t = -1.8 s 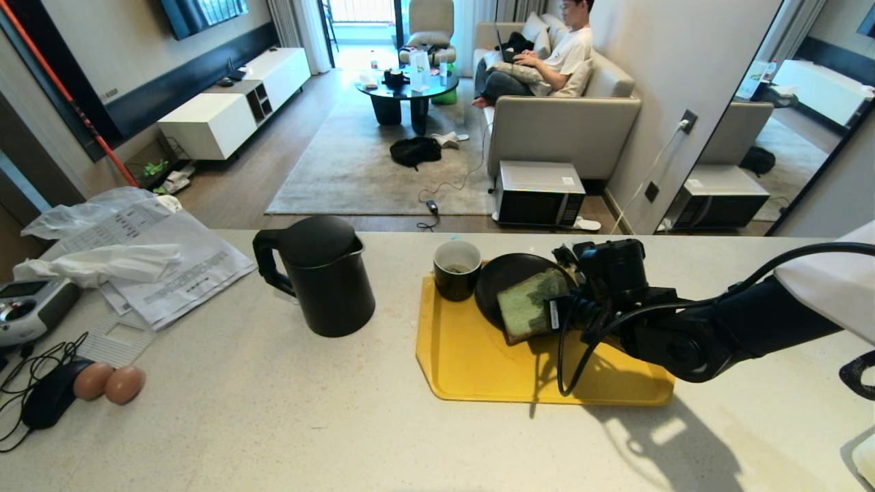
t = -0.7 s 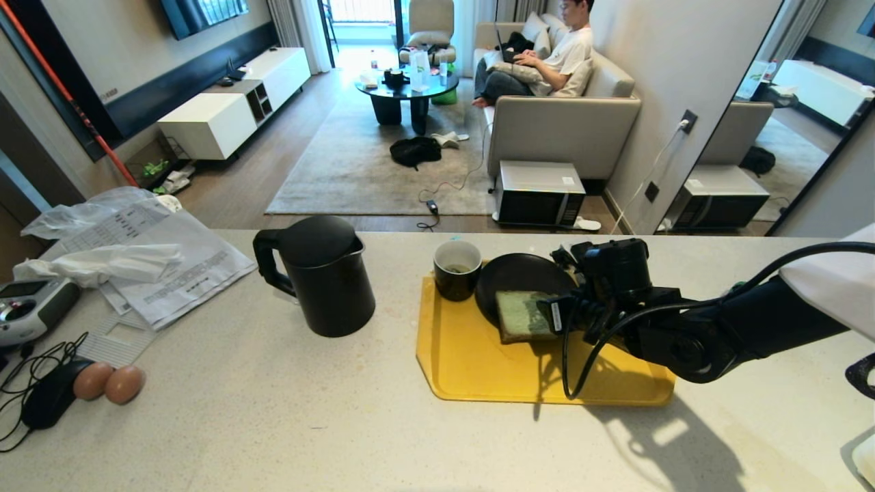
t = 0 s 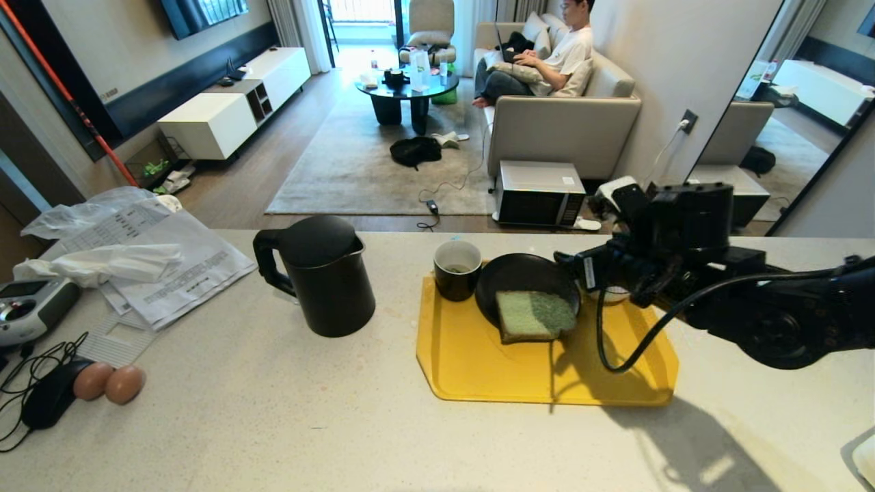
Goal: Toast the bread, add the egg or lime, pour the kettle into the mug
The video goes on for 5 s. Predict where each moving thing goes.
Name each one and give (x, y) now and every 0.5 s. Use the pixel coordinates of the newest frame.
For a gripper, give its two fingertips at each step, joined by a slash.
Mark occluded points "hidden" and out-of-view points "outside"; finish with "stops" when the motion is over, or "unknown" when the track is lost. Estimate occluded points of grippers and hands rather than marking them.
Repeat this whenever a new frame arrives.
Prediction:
robot's right gripper: (558, 250)/(615, 232) (660, 203)/(734, 186) (851, 226)/(853, 225) outside outside outside outside stops

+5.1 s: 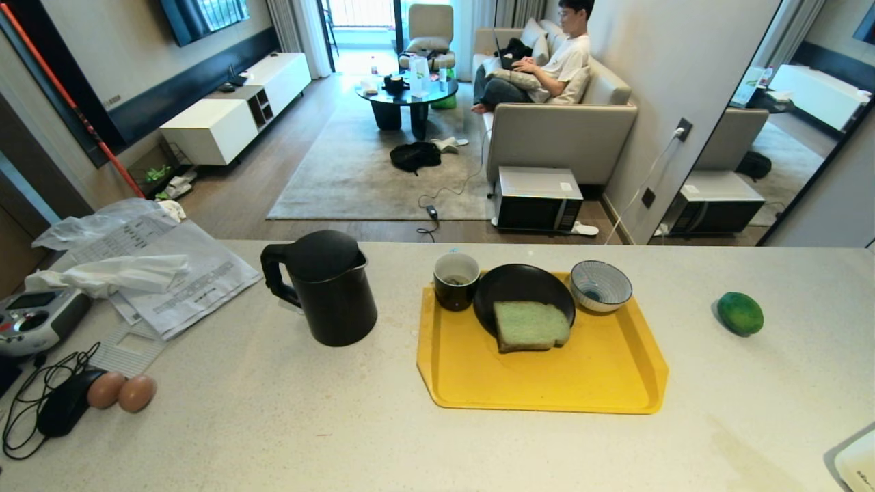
green bread slice: (530, 325) (530, 325) (530, 325) (523, 327) (429, 329) (347, 348) (273, 374) (253, 381) stops

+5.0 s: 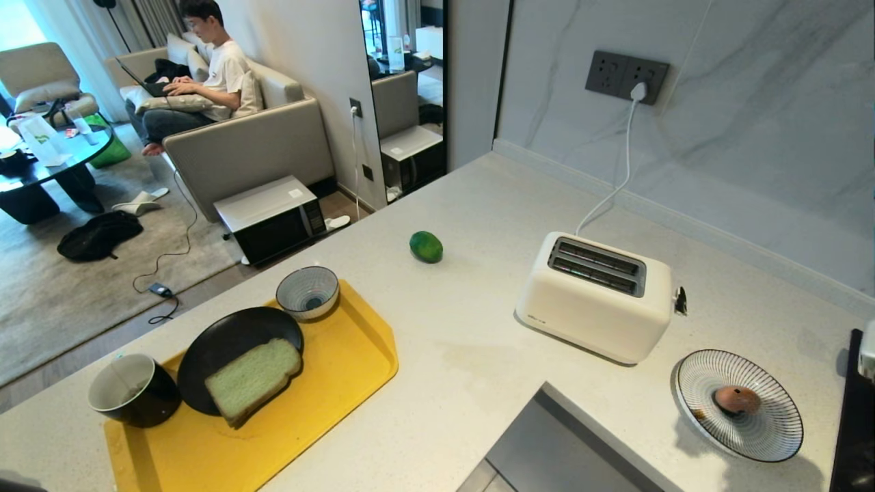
robot's right gripper: outside outside (855, 465)/(868, 413) (861, 409)/(849, 336) (805, 415)/(786, 347) (791, 427)/(769, 362) (778, 428)/(758, 367) (764, 422)/(745, 364) (756, 423)/(737, 366) stops

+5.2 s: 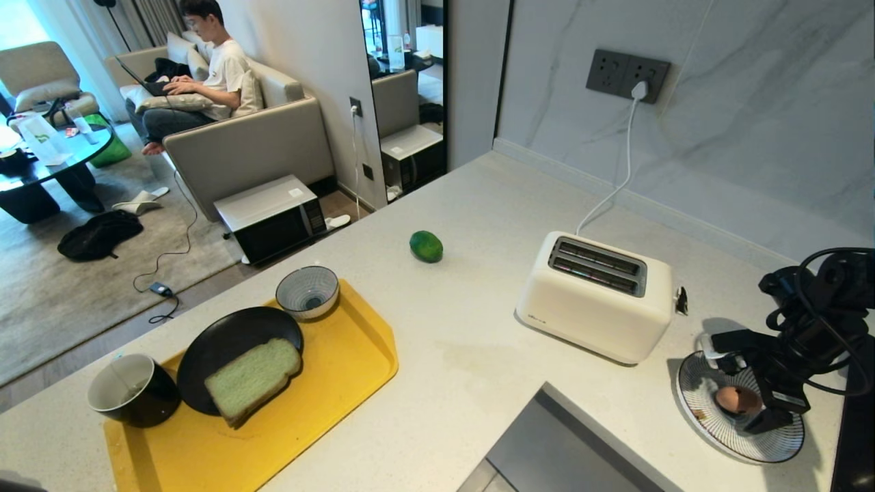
brown egg: (737, 399) (737, 399) (737, 399) (737, 399) (738, 396) (740, 391) (742, 385) (763, 372) (803, 351) (848, 353) hidden
robot's right gripper: (750, 427)/(732, 371) (742, 426)/(726, 370) (742, 425)/(727, 369) (742, 428)/(727, 371) (740, 421)/(728, 378) (739, 410)/(733, 387) (741, 402)/(735, 379) (755, 387)/(754, 363) (786, 374)/(800, 354) (831, 351)/(865, 341) outside

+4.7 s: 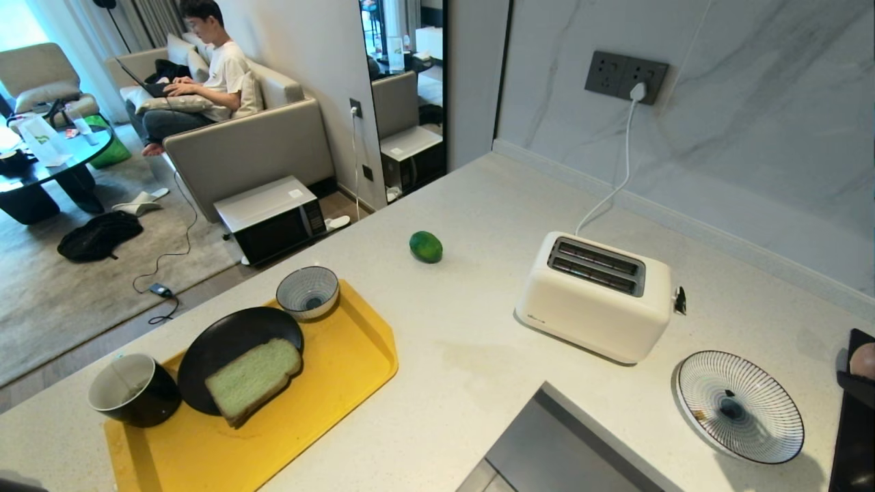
green bread slice: (253, 381) (253, 381) (269, 373) (376, 335) (476, 328) (544, 333) (575, 341) stops
brown egg: (868, 362) hidden hidden hidden hidden hidden (863, 317) (833, 308) (754, 255) (690, 234) (678, 254)
robot's right gripper: (845, 371)/outside outside outside outside outside outside (833, 334)/outside (796, 318)/(835, 302) (730, 264)/(760, 248) (673, 244)/(697, 228) (670, 260)/(691, 245)

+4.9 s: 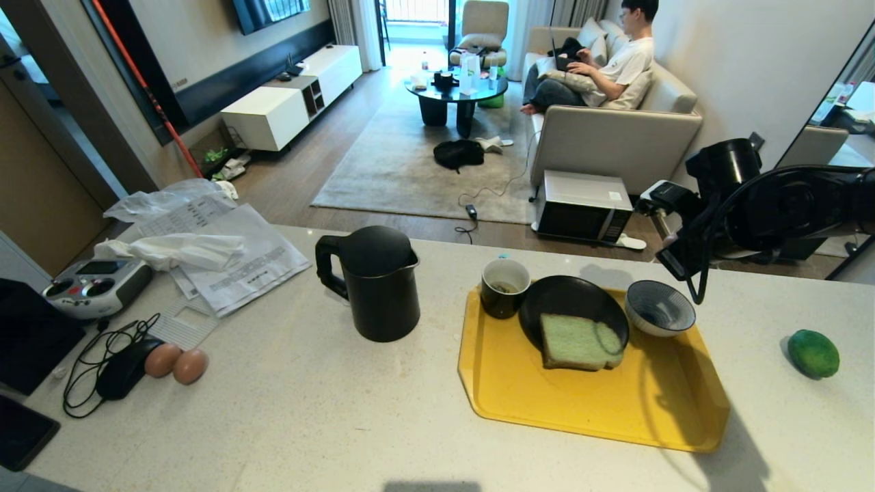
brown egg: (678, 251) (674, 269) (666, 283) (667, 293) (665, 302) (661, 306) (659, 308) stops
robot's right gripper: (668, 257)/(690, 243) (670, 273)/(689, 258) (662, 285)/(681, 271) (668, 295)/(686, 281) (666, 308)/(684, 294) (661, 310)/(678, 296) (660, 311)/(677, 297) (658, 310)/(675, 297) (659, 311)/(676, 297) (657, 313)/(679, 295) (652, 314)/(687, 287)

